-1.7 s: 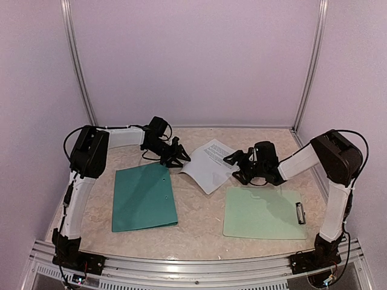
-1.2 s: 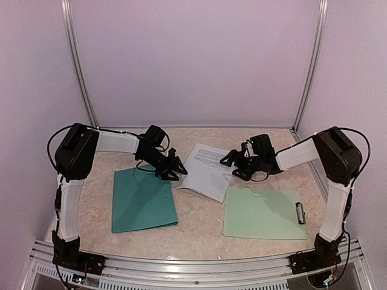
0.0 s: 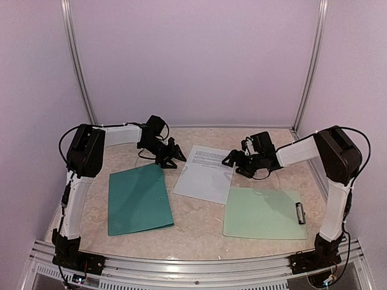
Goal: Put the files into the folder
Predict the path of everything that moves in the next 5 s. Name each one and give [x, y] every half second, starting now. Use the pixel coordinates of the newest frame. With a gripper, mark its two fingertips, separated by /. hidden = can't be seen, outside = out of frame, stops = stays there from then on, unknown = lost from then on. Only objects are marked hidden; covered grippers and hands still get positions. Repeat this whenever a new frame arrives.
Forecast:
stack of white printed papers: [206, 173] [205, 172] [204, 172] [203, 175] [202, 176] [202, 176] [201, 177] [201, 180] [201, 179] [202, 179] [205, 182]
robot's left gripper: [177, 168]/[186, 161] [182, 169]/[189, 163] [183, 171]/[188, 165] [175, 174]/[182, 167] [175, 172]/[183, 165] [179, 173]/[185, 167] [179, 174]/[185, 168] [178, 176]/[184, 170] [180, 177]/[186, 171] [181, 179]/[187, 172] [181, 180]/[187, 173]
robot's right gripper: [223, 163]/[236, 171] [219, 161]/[231, 171] [217, 162]/[228, 171] [217, 163]/[230, 172] [218, 164]/[231, 172] [216, 165]/[226, 174] [216, 165]/[226, 176] stops

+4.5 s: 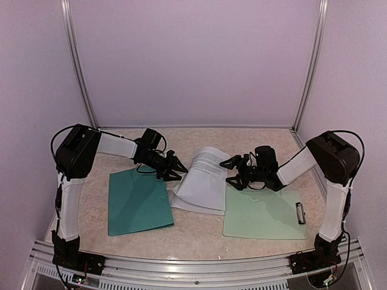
stack of white printed papers: [202, 180] [205, 182] [206, 183] [206, 184] [205, 184] [206, 185] [207, 184] [219, 175] [216, 170] [208, 177] [221, 196]
robot's left gripper: [181, 179]/[187, 172] [181, 180]/[187, 173] [180, 179]/[187, 173] [177, 178]/[184, 171] [180, 174]/[188, 168] [182, 174]/[190, 168] [182, 175]/[189, 168] [168, 169]/[178, 161] [150, 159]/[162, 151] [134, 172]/[150, 160] [161, 185]/[177, 174]
robot's right gripper: [221, 164]/[226, 179] [221, 163]/[227, 178] [228, 153]/[239, 165] [229, 168]/[240, 179] [223, 167]/[232, 179] [222, 168]/[228, 181] [223, 176]/[225, 178] [231, 158]/[231, 158] [219, 154]/[219, 154] [212, 163]/[212, 163] [235, 182]/[235, 182]

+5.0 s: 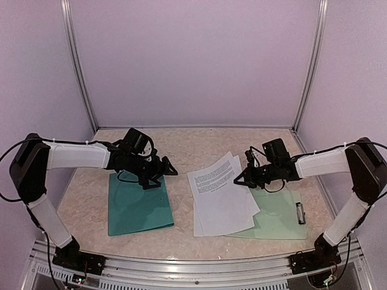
stack of white printed papers: [222, 196] [226, 204] [226, 205] [226, 204] [226, 205] [225, 205] [223, 206] [223, 207] [223, 207] [224, 206] [227, 201]
robot's left gripper: [161, 185]/[177, 174] [184, 191]/[200, 180] [194, 185]/[208, 175] [198, 181]/[212, 172] [194, 183]/[208, 174] [190, 200]/[206, 191] [189, 208]/[205, 199] [189, 210]/[205, 202] [192, 213]/[207, 205] [193, 213]/[207, 205] [181, 209]/[196, 199]
robot's right gripper: [235, 182]/[235, 182] [242, 194]/[243, 194] [240, 194]/[245, 196] [239, 194]/[244, 196] [240, 194]/[246, 196] [245, 201]/[251, 204] [245, 206]/[250, 209] [242, 212]/[247, 216] [240, 214]/[244, 219] [238, 215]/[240, 217] [241, 192]/[241, 192]

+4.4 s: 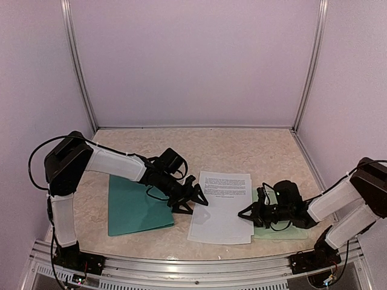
stack of white printed papers: [223, 207] [226, 202] [230, 198] [233, 193] [232, 191] [230, 195] [227, 197] [215, 198] [195, 201] [175, 205] [176, 202]
robot's left gripper: [192, 213]/[207, 205] [182, 210]/[197, 200] [195, 203]/[205, 190] [208, 201]/[216, 187] [210, 200]/[217, 186] [211, 195]/[215, 188] [212, 187]/[212, 187] [201, 180]/[201, 180] [173, 188]/[173, 188] [165, 187]/[165, 187] [169, 185]/[169, 185]
robot's right gripper: [239, 215]/[241, 217] [240, 195]/[240, 195] [241, 189]/[241, 189] [242, 194]/[242, 194] [244, 189]/[244, 189] [243, 200]/[243, 200] [243, 203]/[243, 203] [236, 200]/[244, 205] [257, 188]/[274, 189] [285, 199]/[301, 198] [292, 205]/[306, 205]

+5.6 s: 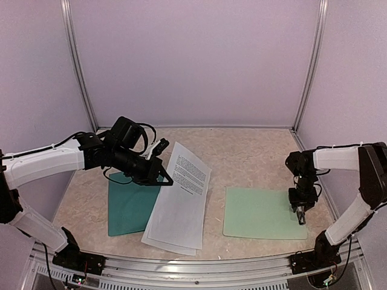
stack of white printed papers: [180, 199] [177, 197] [167, 193] [146, 185] [146, 184] [157, 178] [173, 182] [179, 208] [180, 219] stops
light green clipboard: [264, 213] [258, 206] [242, 201] [214, 201] [215, 211] [215, 215] stops
robot's left gripper: [172, 183]/[172, 183] [170, 181]/[170, 181] [161, 177]/[161, 177] [135, 164]/[135, 164] [135, 164]/[135, 164] [146, 154]/[146, 154] [165, 153]/[165, 153] [164, 199]/[164, 199] stops
robot's right gripper: [295, 210]/[304, 210] [294, 206]/[295, 205] [268, 183]/[268, 183] [228, 173]/[228, 173] [222, 185]/[222, 180] [224, 182]/[229, 168] [231, 185]/[237, 172] [234, 181]/[241, 168] [224, 183]/[231, 169] [225, 188]/[229, 179] [226, 185]/[228, 181]

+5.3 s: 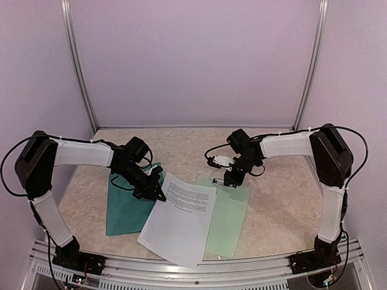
stack of white printed papers: [181, 218] [181, 217] [181, 217] [183, 216] [183, 216] [183, 216] [184, 216] [184, 214] stops
light green clipboard: [213, 214] [213, 211] [213, 210] [213, 210] [213, 210] [212, 209] [211, 207] stops
robot's left gripper: [165, 200]/[165, 200] [167, 199]/[167, 199] [167, 199]/[167, 199] [168, 198]/[168, 198] [169, 196]/[169, 196] [169, 196]/[169, 196] stops
robot's right gripper: [226, 184]/[227, 181] [225, 183]/[226, 180] [224, 178]/[229, 169] [225, 180]/[229, 173] [225, 183]/[228, 178] [224, 179]/[225, 176] [224, 181]/[227, 176] [223, 175]/[228, 167] [223, 177]/[227, 171] [224, 177]/[226, 174] [224, 176]/[226, 174]

